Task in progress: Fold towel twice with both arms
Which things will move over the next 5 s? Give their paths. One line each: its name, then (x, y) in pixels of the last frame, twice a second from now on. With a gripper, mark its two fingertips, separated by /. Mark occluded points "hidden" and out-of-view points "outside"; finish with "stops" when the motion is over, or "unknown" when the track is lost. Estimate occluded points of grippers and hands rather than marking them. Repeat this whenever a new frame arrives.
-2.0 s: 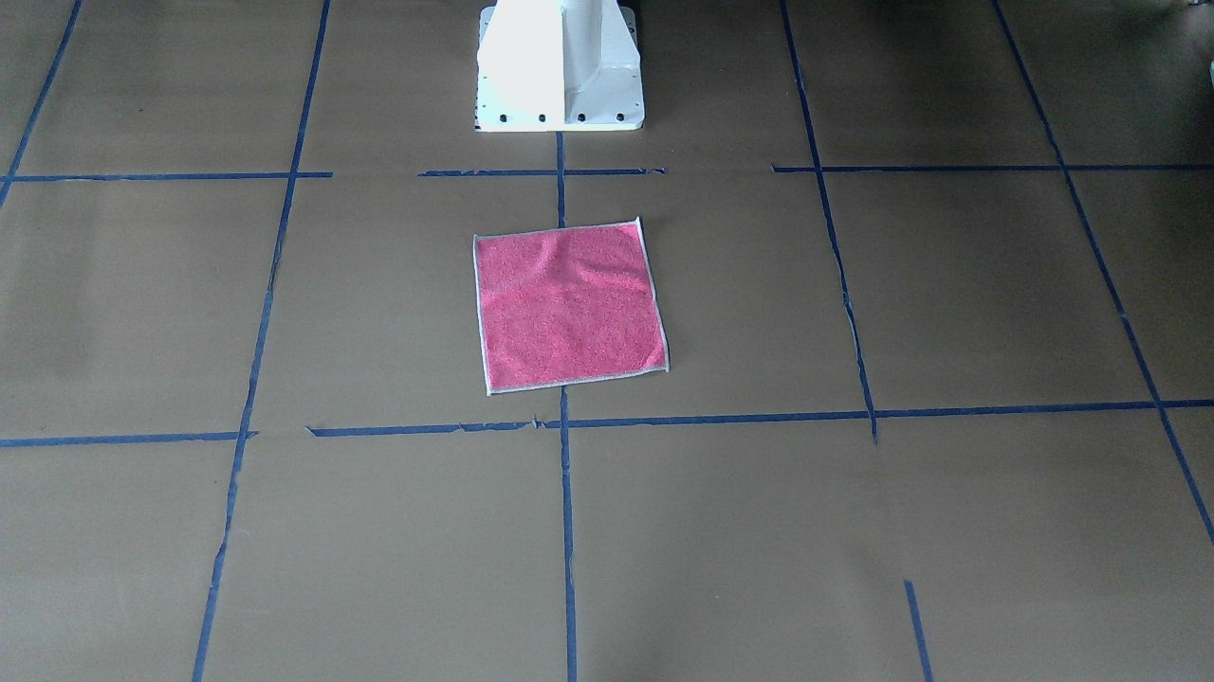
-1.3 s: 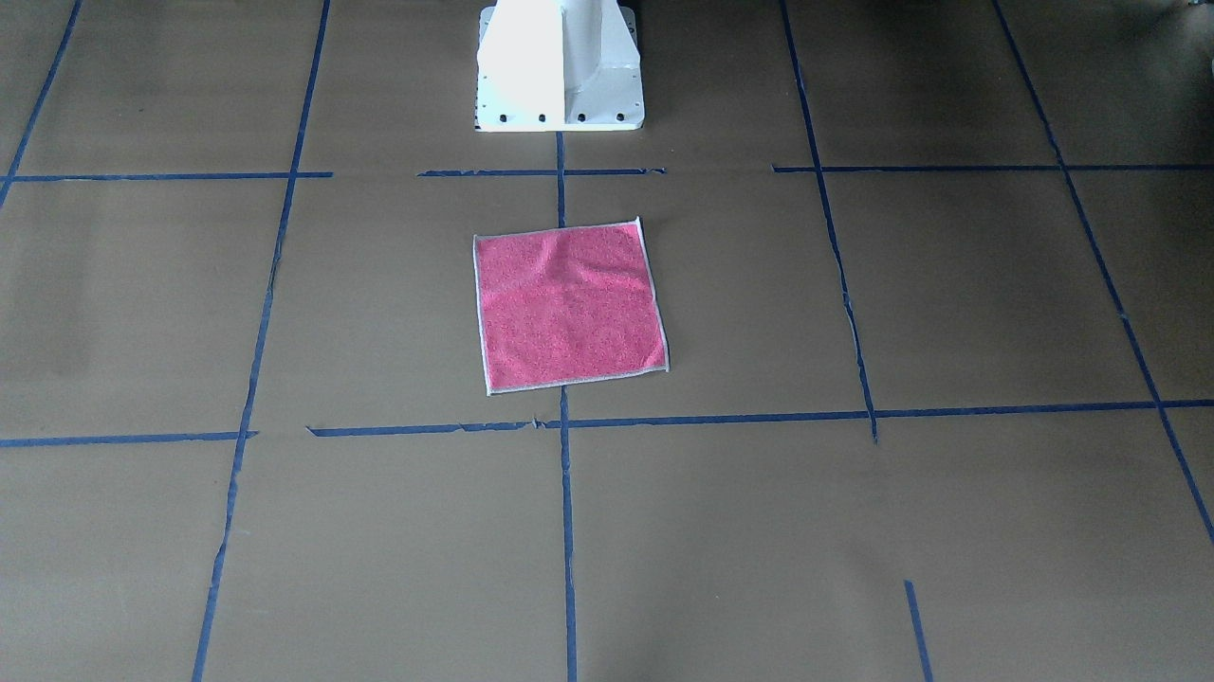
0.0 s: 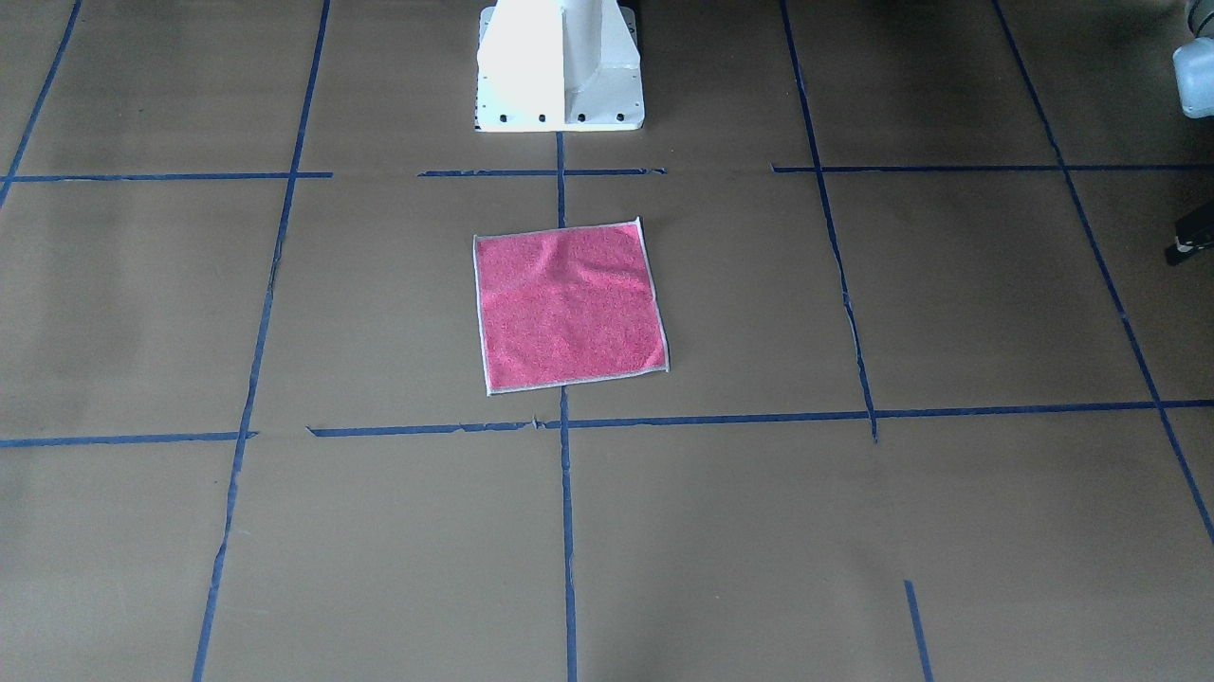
robot's left gripper: outside/(1169, 260) (1076, 293)/(1005, 280) (872, 261)/(808, 258) (796, 226)/(735, 232) (739, 215)/(681, 227) (727, 211)/(670, 224) (723, 208)/(665, 221) (720, 206)/(662, 218) (721, 205)/(664, 217) (721, 203)/(664, 217) (693, 188)/(644, 209)
robot's right gripper: outside (57, 236)/outside (183, 232)/(114, 249) (331, 238)/(266, 246) (454, 220)/(395, 221) (500, 225)/(447, 214) (497, 242)/(454, 228) (492, 244)/(459, 233) (483, 241)/(471, 237) (479, 236)/(479, 236) (479, 230)/(479, 230)

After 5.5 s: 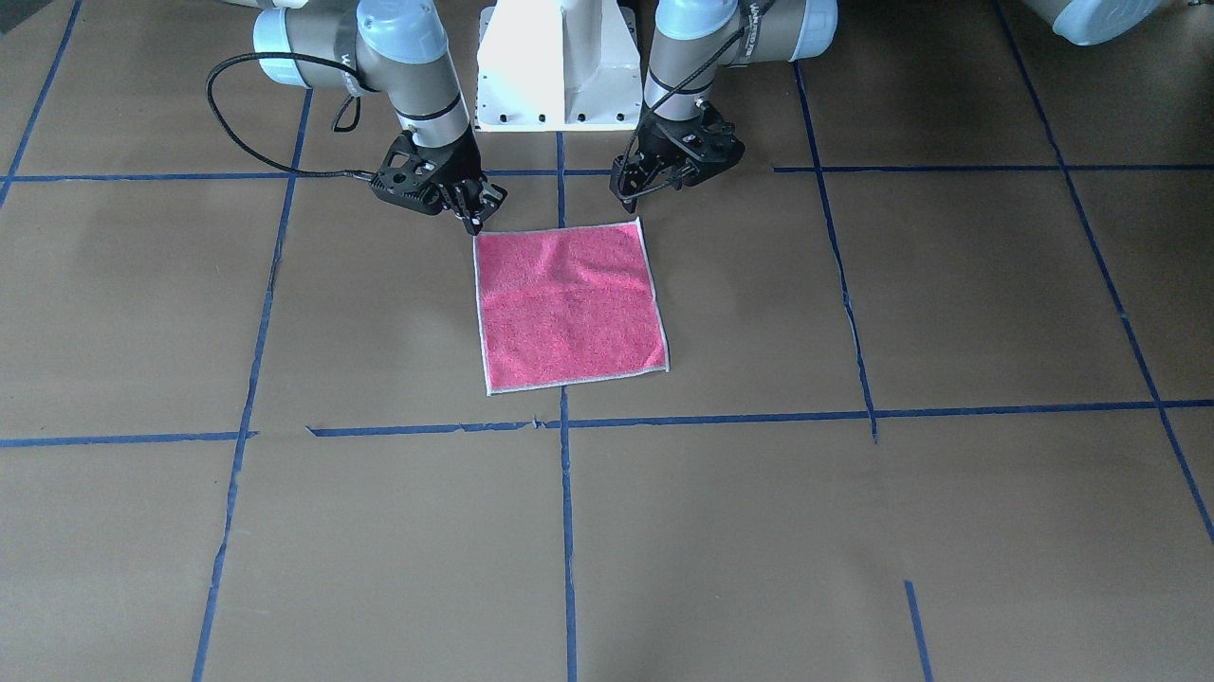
robot's left gripper: (673, 189)/(629, 211) (666, 202)/(628, 221) (660, 210)/(623, 228) (645, 220)/(626, 229) (635, 224)/(634, 224) (645, 216)/(645, 217) (651, 212)/(650, 212) (647, 224)/(646, 224) (653, 258)/(653, 258) (659, 293)/(659, 293) (661, 320)/(660, 320)
robot's right gripper: (477, 230)/(477, 230) (476, 231)/(476, 231) (475, 231)/(475, 231) (476, 231)/(476, 231) (476, 231)/(476, 231) (478, 217)/(478, 217) (483, 196)/(483, 196) (477, 210)/(477, 210) (472, 266)/(472, 266) (473, 316)/(473, 316) (480, 333)/(480, 333)

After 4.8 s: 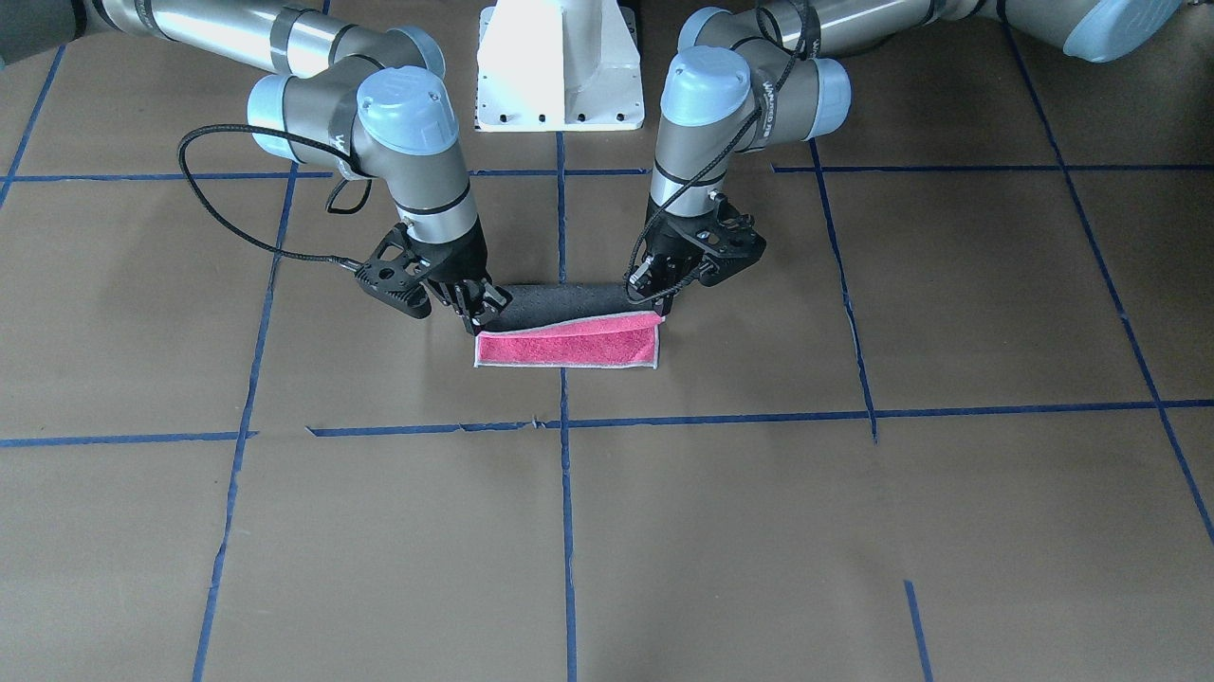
pink and grey towel: (567, 326) (568, 327) (569, 329) (569, 330) (569, 330) (569, 330) (569, 330) (569, 330) (559, 329) (544, 327) (529, 326)
robot's left gripper: (660, 312)/(660, 313) (660, 331)/(660, 332) (657, 347)/(656, 347) (668, 354)/(643, 366) (670, 330)/(632, 352) (678, 305)/(647, 330) (669, 293)/(640, 317) (655, 303)/(650, 307) (648, 290)/(648, 290) (590, 303)/(589, 303) (515, 306)/(514, 306)
robot's right gripper: (477, 329)/(477, 329) (480, 336)/(480, 336) (479, 338)/(478, 338) (498, 339)/(466, 323) (494, 304)/(439, 280) (486, 294)/(431, 271) (487, 290)/(432, 267) (487, 286)/(432, 263) (486, 285)/(431, 263) (410, 289)/(357, 263) (271, 291)/(218, 265)

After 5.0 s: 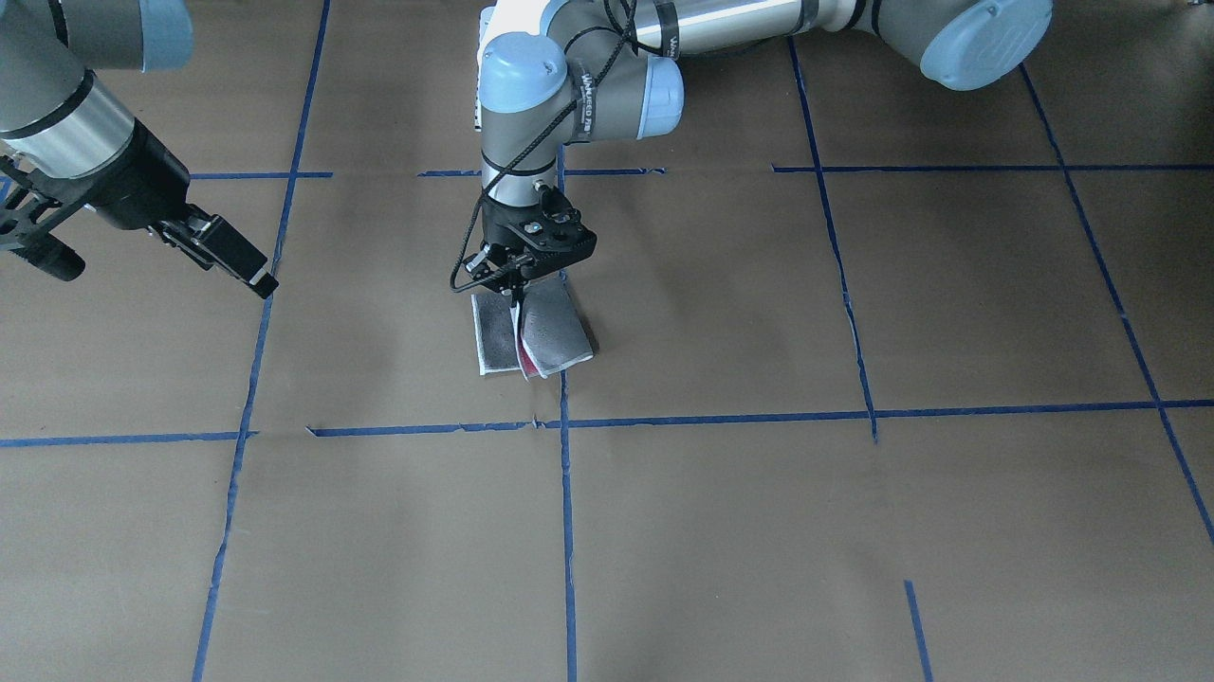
robot's left gripper: (515, 306)/(514, 306) (474, 303)/(472, 304) (474, 290)/(435, 299) (524, 261)/(458, 267) (682, 288)/(615, 290) (898, 309)/(829, 297) (1142, 289)/(1063, 267) outside outside outside outside
robot's right gripper: (271, 291)/(218, 265) (256, 290)/(203, 264) (250, 282)/(198, 257) (239, 278)/(186, 253) (190, 283)/(128, 267) (114, 273)/(39, 271) outside outside outside stops

